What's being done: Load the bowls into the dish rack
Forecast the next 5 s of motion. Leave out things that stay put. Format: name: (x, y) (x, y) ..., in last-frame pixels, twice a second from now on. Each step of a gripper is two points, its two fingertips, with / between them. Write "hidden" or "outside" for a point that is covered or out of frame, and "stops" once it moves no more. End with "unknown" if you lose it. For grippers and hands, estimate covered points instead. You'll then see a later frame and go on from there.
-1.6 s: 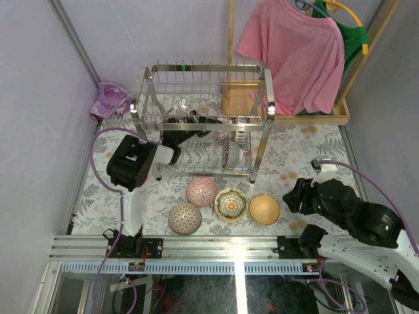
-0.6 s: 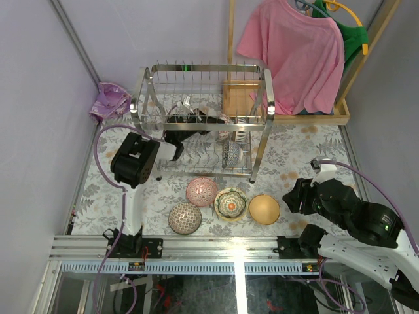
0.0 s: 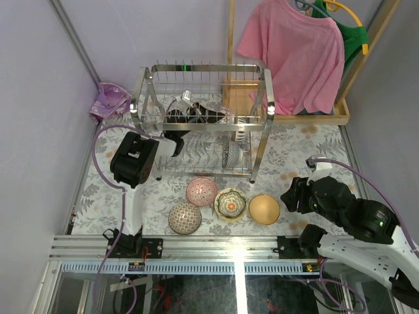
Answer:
red and blue patterned bowl: (223, 120) (222, 125) (222, 129) (221, 130) (221, 131) stops
yellow bowl: (264, 209) (264, 209) (264, 209) (264, 209) (264, 209) (264, 209) (264, 209) (264, 209) (264, 209) (269, 211) (288, 219)
brown lattice bowl: (185, 218) (185, 218) (185, 218) (185, 218) (184, 219) (181, 222) stops
pink patterned bowl: (202, 191) (202, 191) (202, 191) (202, 191) (201, 193) (201, 197) stops
robot's left gripper: (222, 112)/(222, 112) (220, 122)/(220, 122) (216, 127)/(220, 125) (220, 125)/(224, 123) (222, 135)/(230, 135) (213, 158)/(222, 157) (215, 163)/(222, 163) (240, 175)/(244, 179) (244, 186)/(253, 193) (265, 211)/(279, 217) (263, 222)/(273, 228)
robot's right gripper: (280, 197)/(292, 195) (280, 197)/(292, 195) (280, 198)/(292, 195) (280, 199)/(292, 196) (277, 198)/(289, 196) (272, 199)/(284, 196) (268, 200)/(280, 197) (267, 201)/(279, 198) (268, 202)/(280, 199) (281, 194)/(294, 192) (293, 195)/(305, 193)

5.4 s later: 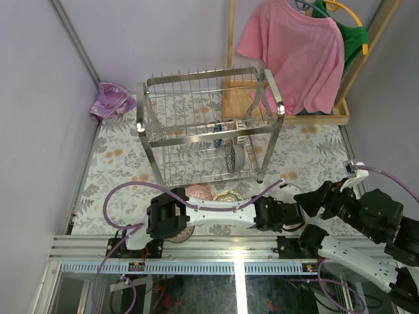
yellow bowl: (289, 218) (261, 211) (237, 198) (233, 190) (232, 183) (227, 174) (223, 162) (221, 153) (219, 157) (219, 158) (219, 148)
brown lattice bowl: (178, 226) (176, 227) (175, 235) (175, 238) stops
pink patterned bowl: (198, 200) (196, 200) (175, 204) (169, 205) stops
floral bowl with yellow rim: (228, 207) (227, 207) (210, 202) (206, 200) stops
robot's left gripper: (271, 221)/(271, 221) (261, 216)/(261, 216) (242, 200)/(242, 200) (241, 195)/(241, 195) (243, 190)/(243, 190) (227, 178)/(227, 178) (224, 156)/(224, 156) (222, 143)/(222, 143) (220, 152)/(220, 152) (218, 153)/(218, 153) (214, 142)/(214, 142)
robot's right gripper: (293, 195)/(305, 193) (289, 195)/(302, 193) (283, 196)/(296, 193) (279, 197)/(292, 194) (277, 199)/(290, 196) (276, 199)/(288, 197) (276, 199)/(289, 197) (276, 200)/(289, 197) (275, 202)/(288, 200) stops

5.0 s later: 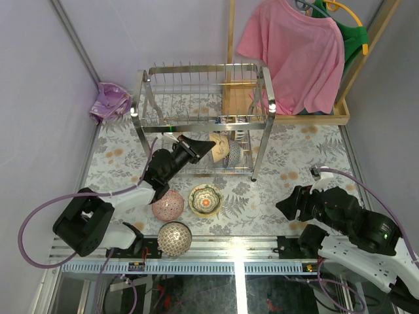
metal dish rack: (203, 119) (203, 119) (202, 119) (202, 119) (202, 119) (202, 119) (201, 119) (201, 119) (198, 118) (196, 118) (194, 118)
yellow bowl: (219, 147) (219, 143) (215, 132) (213, 134) (213, 147) (211, 145) (210, 137) (211, 130) (208, 129) (206, 128) (204, 127)
robot's left gripper: (214, 141)/(214, 141) (213, 138)/(213, 138) (210, 127)/(210, 127) (209, 124)/(209, 124) (213, 142)/(213, 142) (210, 140)/(210, 140) (206, 129)/(206, 129) (208, 119)/(208, 119) (205, 120)/(205, 120) (201, 119)/(201, 119) (199, 115)/(199, 115)

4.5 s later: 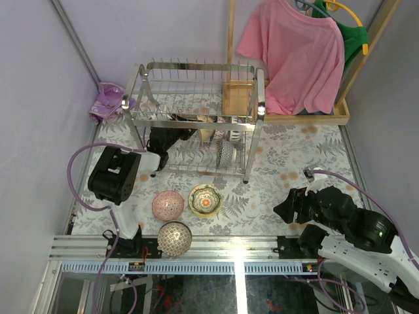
yellow bowl: (206, 128) (204, 127) (202, 125) (199, 126) stops
robot's left gripper: (201, 119)/(201, 119) (199, 115)/(199, 115) (196, 116)/(196, 115) (195, 120)/(197, 114) (190, 121)/(192, 114) (188, 128)/(192, 120) (184, 134)/(190, 126) (200, 150)/(209, 144) (205, 178)/(216, 176) (205, 195)/(216, 195) (198, 197)/(209, 197)
robot's right gripper: (273, 209)/(285, 205) (273, 209)/(285, 205) (272, 209)/(285, 205) (272, 210)/(285, 206) (272, 210)/(284, 206) (272, 210)/(284, 206) (272, 210)/(284, 206) (255, 199)/(268, 197) (229, 182)/(241, 181) (234, 168)/(244, 172) (240, 165)/(250, 170)

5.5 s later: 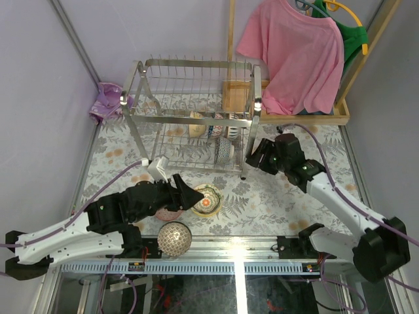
brown lattice bowl: (175, 238) (175, 238) (175, 238) (175, 238) (174, 229) (174, 215) stops
pink patterned bowl: (168, 205) (168, 205) (168, 205) (168, 205) (167, 199) (166, 188) stops
robot's left gripper: (192, 198)/(203, 198) (183, 193)/(193, 194) (172, 189)/(181, 188) (164, 186)/(172, 185) (161, 185)/(169, 185) stops
robot's right gripper: (247, 161)/(257, 165) (219, 200)/(228, 196) (187, 231)/(197, 221) (182, 228)/(189, 221) (185, 216)/(188, 214) (182, 212)/(190, 207) (183, 209)/(190, 204) (185, 212)/(192, 207) (185, 211)/(192, 206) (185, 210)/(191, 205) (187, 205)/(188, 205)

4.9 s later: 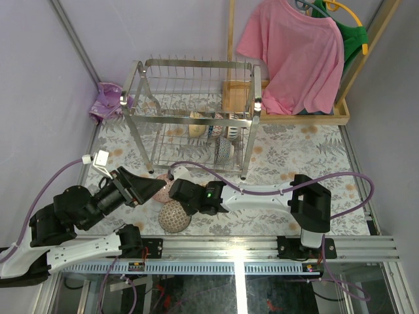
brown lattice bowl: (175, 217) (176, 214) (182, 206) (191, 205) (191, 204) (189, 203) (189, 201) hidden hidden (171, 148) (175, 131)
robot's left gripper: (159, 185)/(167, 184) (161, 186)/(170, 186) (161, 191)/(173, 190) (169, 200)/(180, 199) (178, 204)/(179, 204) (178, 205)/(178, 205) (177, 202)/(177, 202) (163, 194)/(172, 191) (157, 188)/(166, 186) stops
robot's right gripper: (188, 206)/(188, 206) (188, 202)/(188, 201) (195, 195)/(196, 194) (205, 194)/(206, 193) (204, 193)/(205, 192) (202, 194)/(204, 192) (201, 195)/(203, 194) (211, 189)/(212, 189) (194, 160)/(194, 159) (180, 137)/(180, 136) (180, 116)/(180, 116)

